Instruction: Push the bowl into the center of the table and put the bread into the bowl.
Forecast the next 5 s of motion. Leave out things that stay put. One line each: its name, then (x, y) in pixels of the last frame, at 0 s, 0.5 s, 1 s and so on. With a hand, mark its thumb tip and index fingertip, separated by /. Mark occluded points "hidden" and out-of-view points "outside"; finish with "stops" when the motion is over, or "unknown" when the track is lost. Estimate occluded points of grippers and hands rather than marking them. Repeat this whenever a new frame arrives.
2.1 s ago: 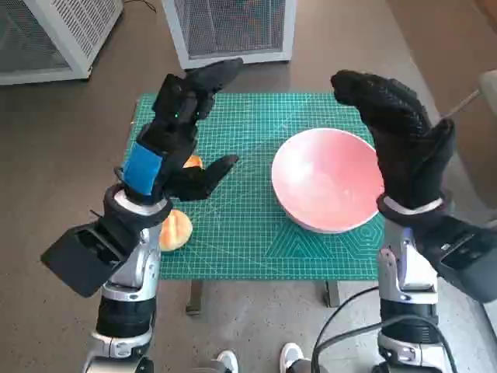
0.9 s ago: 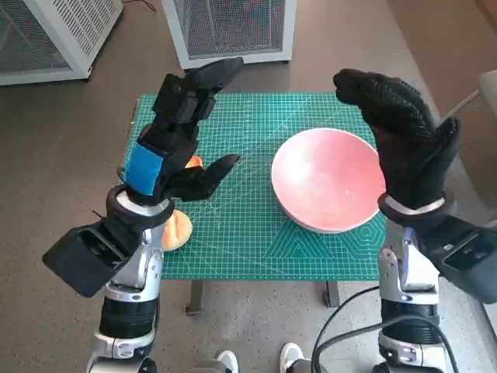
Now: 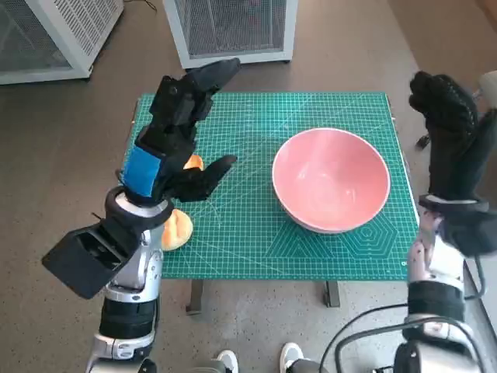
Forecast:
pink bowl: (330, 181) (330, 181) (330, 181) (326, 182) (311, 184) (296, 187) (282, 191) (275, 192) stops
hand on the left: (235, 158)/(238, 61) (235, 158)/(238, 62) (234, 160)/(237, 64) (231, 163)/(233, 68) (227, 167)/(227, 74) (215, 172)/(212, 80) (201, 176)/(194, 83) (199, 177)/(190, 82) (200, 176)/(191, 83) (199, 170)/(188, 78) (179, 164)/(169, 75)
hand on the right: (494, 111)/(418, 76) (484, 123)/(434, 106) (456, 144)/(416, 134) (432, 152)/(394, 145) (414, 142)/(377, 135) (396, 131)/(359, 127) (378, 122)/(341, 121) (370, 118)/(333, 117) (383, 101)/(342, 98) (417, 84)/(362, 63) (450, 103)/(358, 62)

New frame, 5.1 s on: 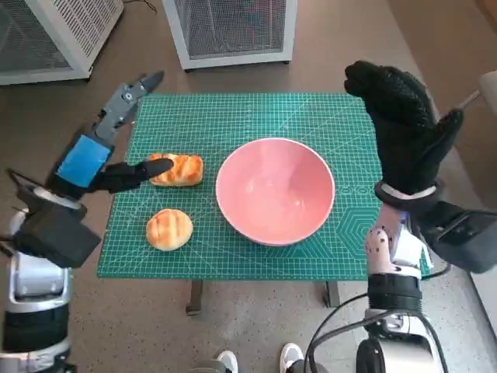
oblong bread loaf: (175, 169) (175, 169) (175, 169) (175, 169) (175, 169) (175, 169) hidden (179, 170) (184, 161) (191, 138) (199, 115)
hand on the left: (172, 162)/(162, 74) (171, 162)/(164, 78) (173, 165)/(177, 95) (175, 170)/(188, 111) (175, 183)/(188, 126) (175, 193)/(187, 141) (177, 196)/(187, 149) (182, 191)/(191, 152) (188, 179)/(199, 145) (192, 157)/(206, 120) (196, 135)/(212, 95)
hand on the right: (459, 112)/(355, 64) (457, 117)/(346, 72) (456, 121)/(348, 76) (455, 125)/(349, 79) (457, 128)/(351, 81) (458, 135)/(352, 86) (462, 139)/(354, 90) (463, 142)/(354, 92) (460, 143)/(351, 94) (459, 144)/(349, 96) (457, 145)/(348, 97)

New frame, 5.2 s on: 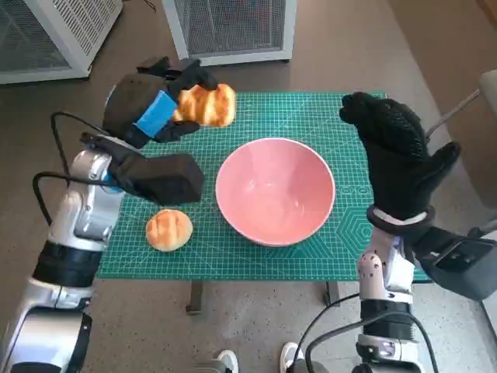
oblong bread loaf: (202, 106) (223, 141) (245, 177) (263, 205) (271, 200) (277, 196) stops
hand on the left: (197, 127)/(215, 85) (218, 157)/(245, 108) (238, 187)/(275, 131) (248, 212)/(292, 146) (217, 213)/(255, 132) (186, 218)/(218, 124) (160, 235)/(187, 143) (160, 247)/(187, 163) (165, 249)/(191, 176) (168, 251)/(193, 188) (168, 249)/(192, 195)
hand on the right: (456, 145)/(347, 98) (458, 147)/(349, 100) (460, 148)/(350, 102) (461, 150)/(351, 104) (457, 151)/(347, 106) (454, 152)/(342, 107) stops

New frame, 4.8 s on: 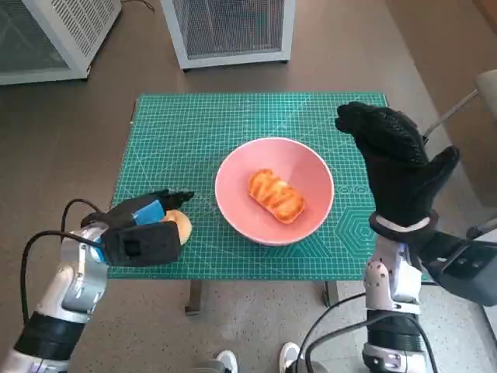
round bread bun: (169, 229) (167, 224) (165, 219) (164, 214) (185, 176) (207, 139) (258, 155) (262, 167) (262, 187) (262, 207) (262, 211)
hand on the left: (168, 252)/(193, 194) (168, 245)/(191, 197) (169, 238)/(189, 199) (169, 232)/(186, 202) (187, 198)/(209, 163) (204, 164)/(231, 124) (252, 176)/(285, 144) (254, 187)/(297, 140) (255, 187)/(289, 124) (255, 187)/(281, 108) (246, 163)/(249, 65)
hand on the right: (455, 149)/(341, 108) (455, 149)/(341, 109) (455, 150)/(341, 111) (454, 150)/(341, 112) (455, 148)/(342, 110) (456, 147)/(343, 109) (461, 149)/(348, 110) (463, 153)/(349, 110) (462, 151)/(349, 109) (461, 149)/(349, 108) (467, 130)/(350, 89)

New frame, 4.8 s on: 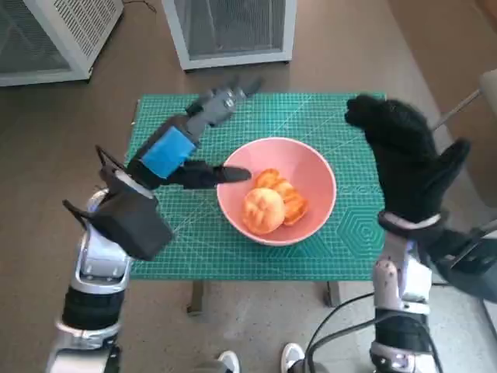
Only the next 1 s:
hand on the left: (250, 175)/(261, 82) (241, 146)/(231, 39) (228, 148)/(217, 40)
hand on the right: (466, 142)/(351, 102) (470, 111)/(349, 69) (460, 95)/(341, 54)

